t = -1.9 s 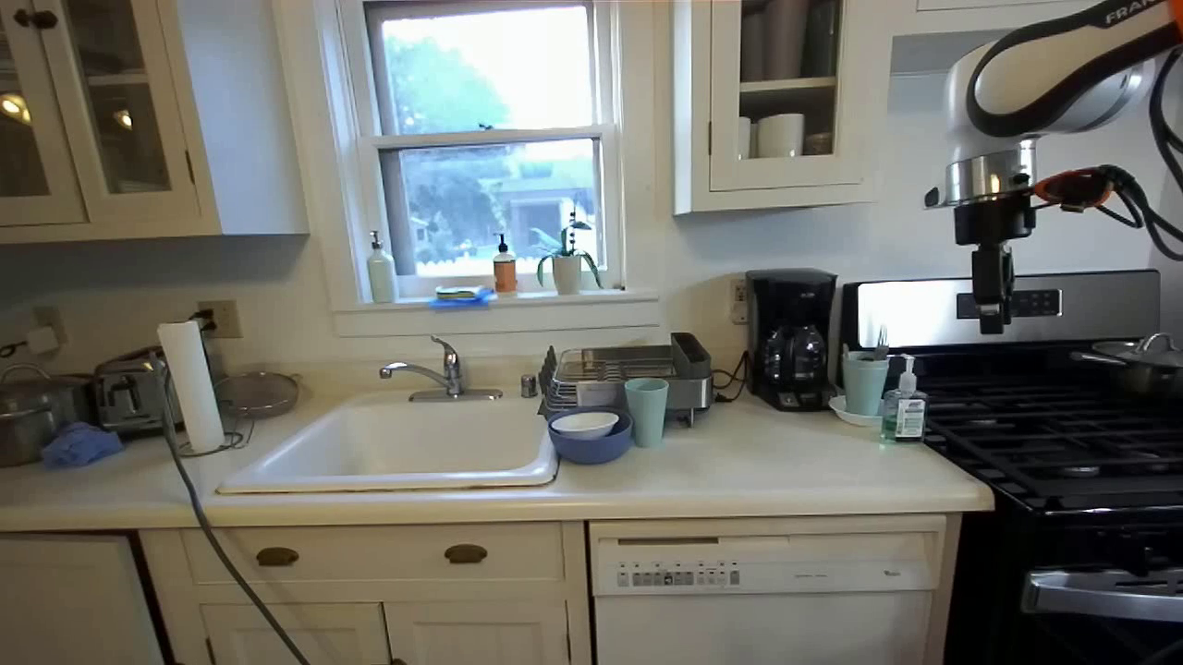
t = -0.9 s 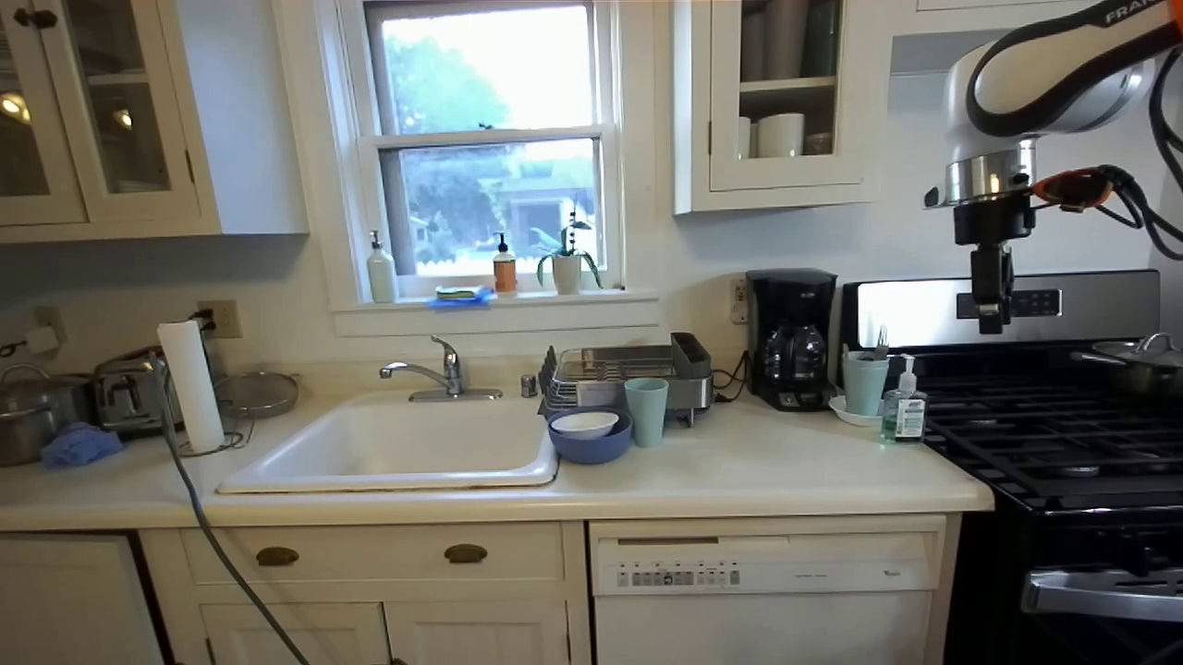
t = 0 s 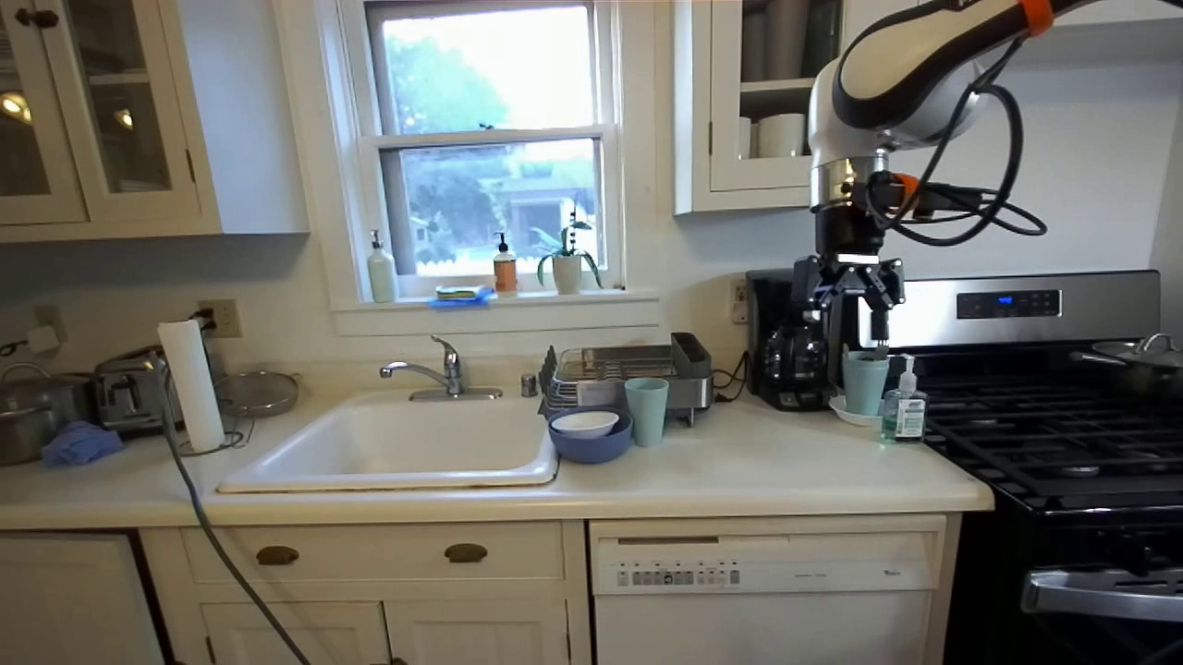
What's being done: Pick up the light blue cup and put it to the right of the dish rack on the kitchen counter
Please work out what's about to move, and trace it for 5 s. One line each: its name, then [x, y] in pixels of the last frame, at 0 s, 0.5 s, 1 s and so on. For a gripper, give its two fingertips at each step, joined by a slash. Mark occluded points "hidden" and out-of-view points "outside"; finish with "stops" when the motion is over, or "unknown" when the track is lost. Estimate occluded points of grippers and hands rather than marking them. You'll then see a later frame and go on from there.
gripper: [877, 339]/[821, 341] [804, 358]/[743, 350] [763, 369]/[707, 357] [759, 367]/[704, 353] [719, 378]/[672, 359] [697, 391]/[656, 372] [683, 392]/[652, 377] [677, 394]/[655, 382] [673, 396]/[658, 387] stops

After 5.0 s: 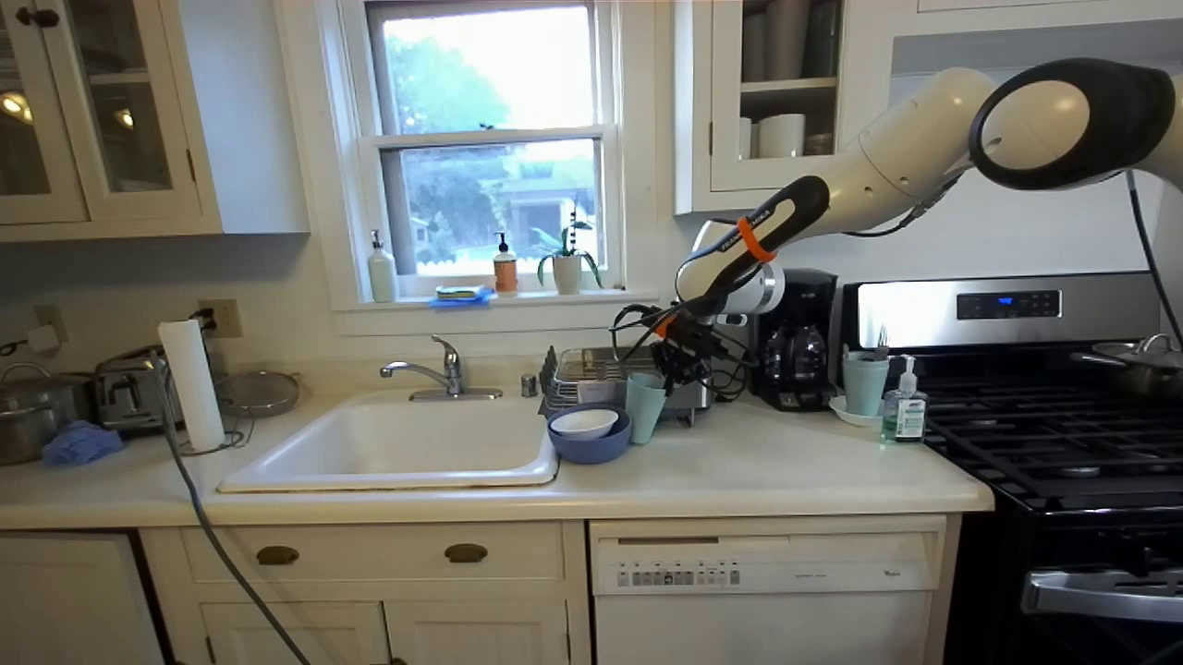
light blue cup: [645, 406] [674, 395] [704, 383] [728, 381] [748, 384] [756, 387] [741, 386] stops
gripper: [668, 393]/[666, 392] [678, 382]/[677, 381] [723, 362]/[722, 361] [760, 349]/[759, 348] [787, 354]/[786, 354] [775, 371]/[773, 370] [759, 370]/[758, 369] [749, 368]/[747, 368] [748, 370]/[747, 369] [753, 370]/[737, 361] [753, 353]/[721, 339]

